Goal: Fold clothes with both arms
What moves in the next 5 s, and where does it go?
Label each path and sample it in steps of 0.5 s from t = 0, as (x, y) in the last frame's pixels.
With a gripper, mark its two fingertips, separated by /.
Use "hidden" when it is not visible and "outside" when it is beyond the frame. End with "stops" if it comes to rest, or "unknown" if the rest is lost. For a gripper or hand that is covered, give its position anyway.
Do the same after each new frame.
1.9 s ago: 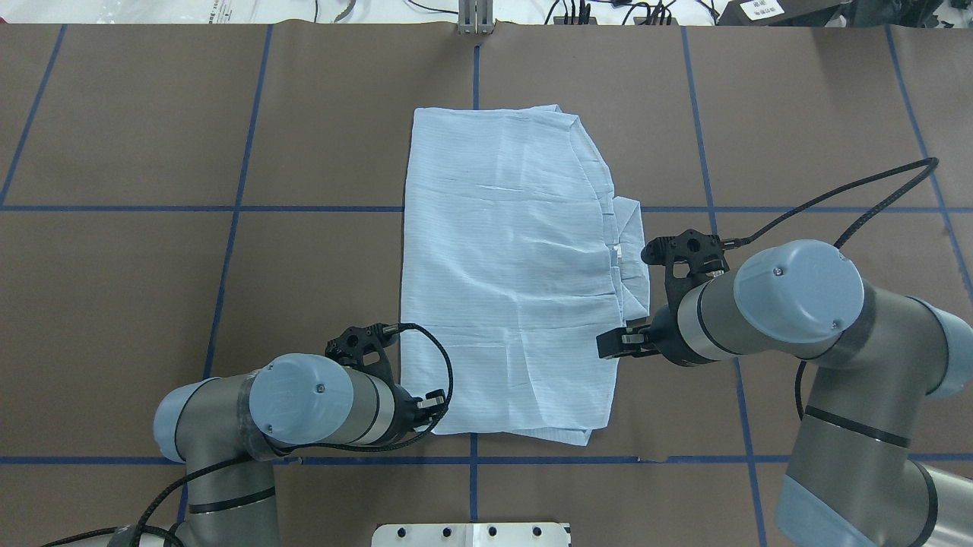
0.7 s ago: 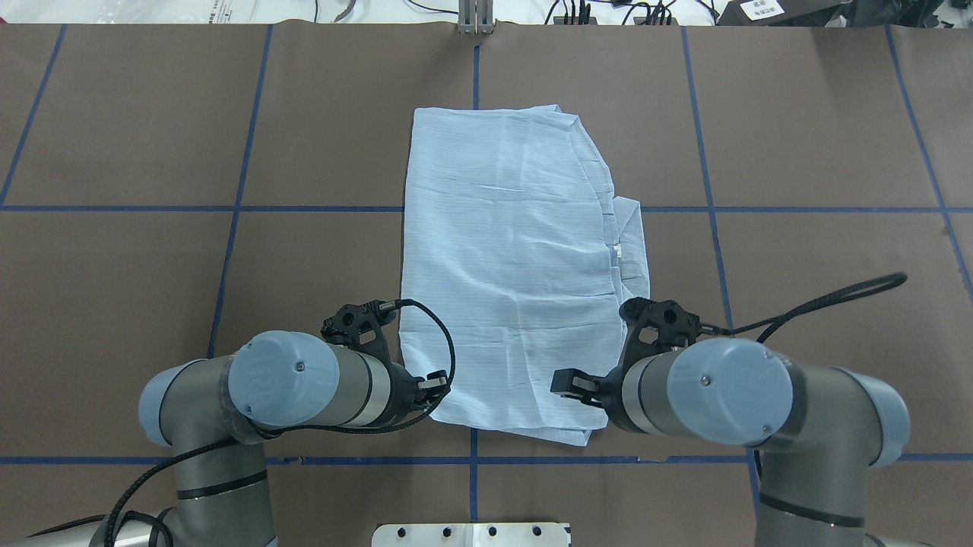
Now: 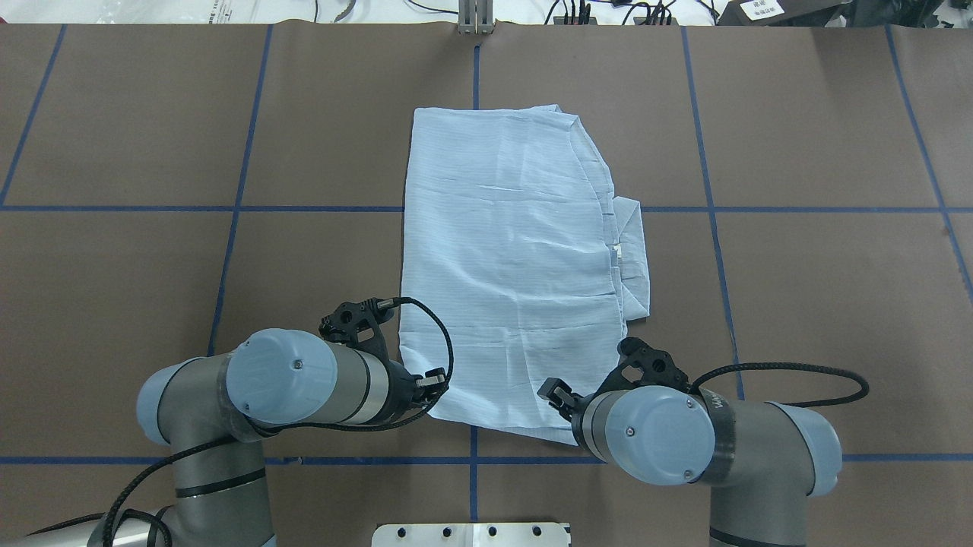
light blue shirt: (515, 273) (515, 273) (515, 273) (515, 273) (515, 273) (515, 273) (515, 272) (516, 272) (506, 303) (491, 360) (486, 343)
robot's left gripper: (428, 397)/(429, 397) (428, 395)/(428, 395) (427, 394)/(428, 394) (427, 394)/(427, 393) (426, 394)/(427, 393) (426, 393)/(426, 393) (426, 392)/(426, 392) (431, 394)/(432, 394) (428, 441)/(428, 441) (401, 506)/(402, 506) (393, 492)/(394, 492)
robot's right gripper: (556, 401)/(605, 440) (552, 402)/(598, 443) (555, 406)/(599, 445) (557, 413)/(591, 442) (557, 417)/(587, 444) (567, 427)/(573, 434) (569, 421)/(569, 421) (564, 414)/(564, 414) (548, 445)/(548, 445) (547, 497)/(547, 497) (555, 461)/(555, 462)

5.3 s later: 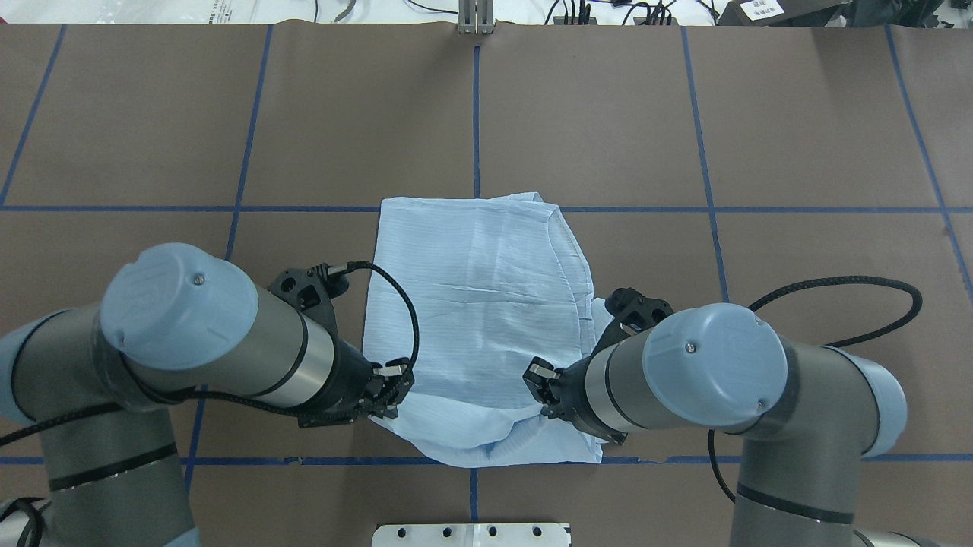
light blue shirt: (483, 333) (484, 314) (479, 294) (477, 283) stops
robot's left gripper: (391, 411)/(392, 410) (380, 291)/(381, 290) (383, 217)/(383, 217) (377, 199)/(377, 199) (376, 202)/(377, 202) (377, 201)/(378, 201) (343, 201)/(386, 182) (245, 146)/(296, 132) (73, 114)/(132, 119) outside outside
robot's right gripper: (548, 409)/(548, 409) (549, 306)/(550, 306) (540, 230)/(541, 230) (526, 200)/(526, 200) (514, 185)/(514, 185) (512, 184)/(513, 184) (505, 169)/(543, 182) (609, 129)/(665, 130) (805, 130)/(862, 116) (965, 159)/outside outside

